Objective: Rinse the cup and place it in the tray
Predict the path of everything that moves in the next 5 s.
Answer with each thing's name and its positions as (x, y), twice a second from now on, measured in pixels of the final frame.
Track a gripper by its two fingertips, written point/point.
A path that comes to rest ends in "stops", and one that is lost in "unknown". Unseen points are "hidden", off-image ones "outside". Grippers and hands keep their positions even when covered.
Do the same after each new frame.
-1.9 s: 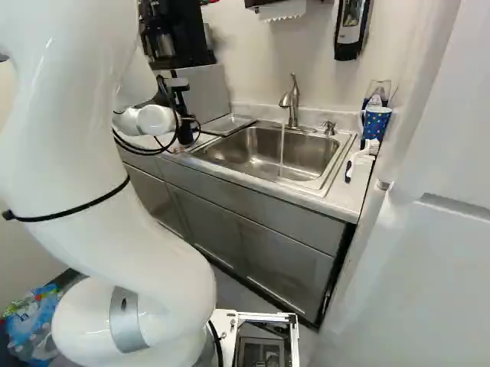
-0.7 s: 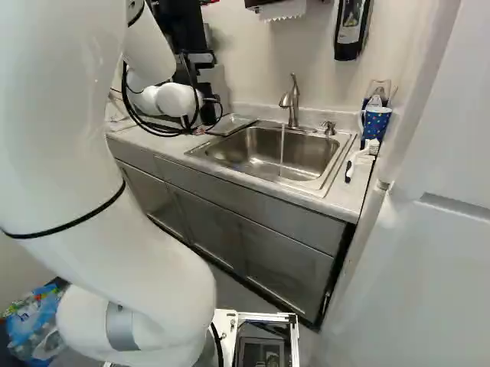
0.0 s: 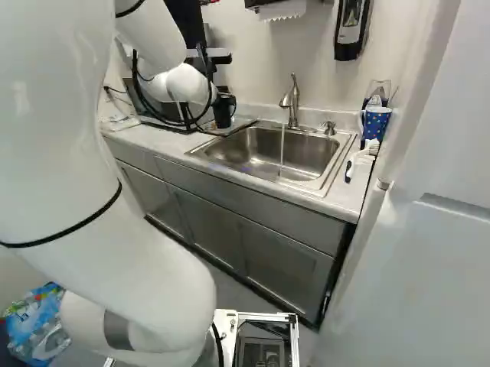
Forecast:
black cup: (221, 109) (234, 107) (245, 107) (253, 108) (255, 111) (256, 116) (256, 122) (258, 127) (259, 131) (259, 137) (262, 137)
robot gripper: (214, 102)/(231, 105) (226, 100)/(243, 102) (237, 100)/(255, 102) (245, 101)/(263, 103) (247, 104)/(265, 106) (248, 110)/(265, 112) (249, 116)/(266, 119) (250, 121)/(268, 124) (251, 125)/(269, 128) (252, 131)/(269, 134) (254, 131)/(272, 134)

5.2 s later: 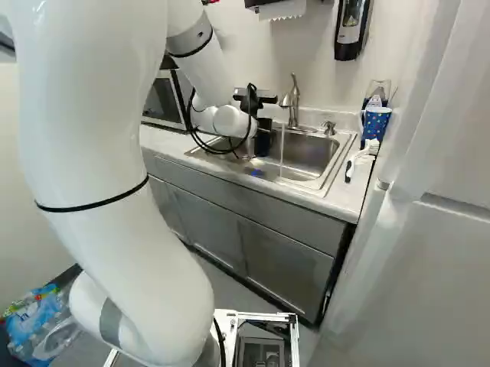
black cup: (263, 138) (273, 138) (283, 139) stops
robot gripper: (255, 131)/(273, 135) (265, 132)/(283, 135) (275, 134)/(292, 137) stops

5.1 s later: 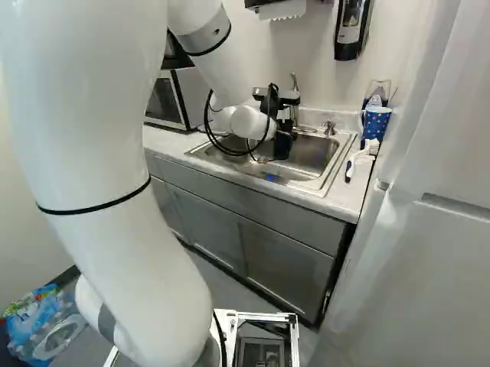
black cup: (283, 139) (283, 139) (283, 139) (283, 139) (283, 139) (283, 139) (283, 139) (276, 139) (265, 139) (260, 137) (256, 134)
robot gripper: (275, 134)/(292, 137) (275, 134)/(292, 137) (275, 134)/(292, 137) (275, 134)/(292, 137) (275, 134)/(292, 137) (275, 134)/(292, 137) (275, 134)/(292, 137) (268, 134)/(286, 137) (257, 134)/(275, 137) (253, 131)/(270, 134) (248, 128)/(266, 131)

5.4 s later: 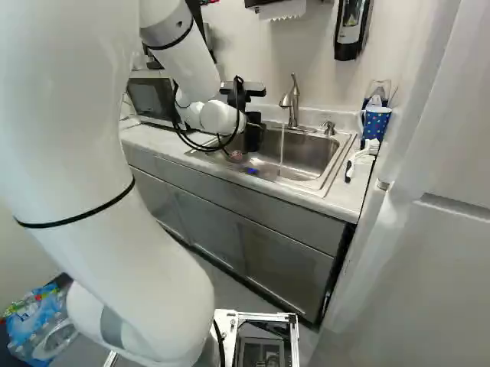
black cup: (252, 132) (252, 124) (250, 118) (248, 112) (246, 106) (243, 100) (243, 100) (242, 99) (241, 98) stops
robot gripper: (244, 126)/(262, 129) (244, 118)/(262, 121) (243, 111)/(260, 114) (240, 105)/(258, 107) (238, 99)/(256, 101) (236, 93)/(254, 96) (236, 92)/(254, 97) (237, 91)/(253, 99) (239, 88)/(251, 101) (240, 87)/(248, 102) (241, 86)/(246, 103)

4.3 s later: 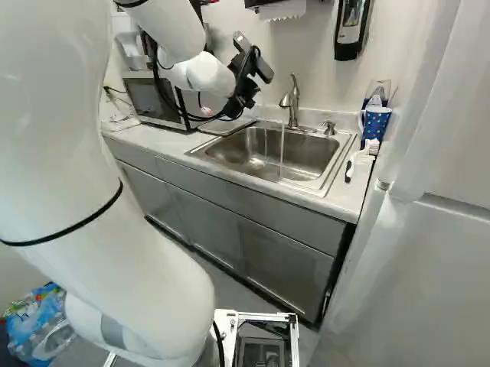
robot gripper: (240, 87)/(250, 102) (241, 86)/(247, 103) (242, 86)/(244, 103) stops

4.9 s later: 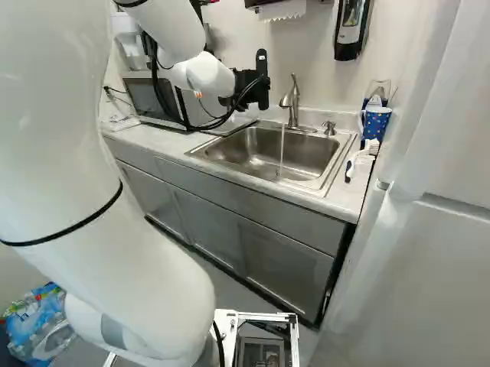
black cup: (238, 94) (239, 96) (240, 97) (241, 98) (242, 99) (243, 100) (243, 99) (239, 94) (231, 91) (225, 91) (224, 91)
robot gripper: (243, 86)/(242, 103) (241, 86)/(246, 103) (240, 87)/(248, 102) (238, 89)/(250, 100) (237, 90)/(253, 99) (236, 93)/(254, 96) (236, 93)/(254, 94) (231, 87)/(249, 89) (223, 84)/(241, 86) (217, 84)/(235, 85) (216, 84)/(234, 86)

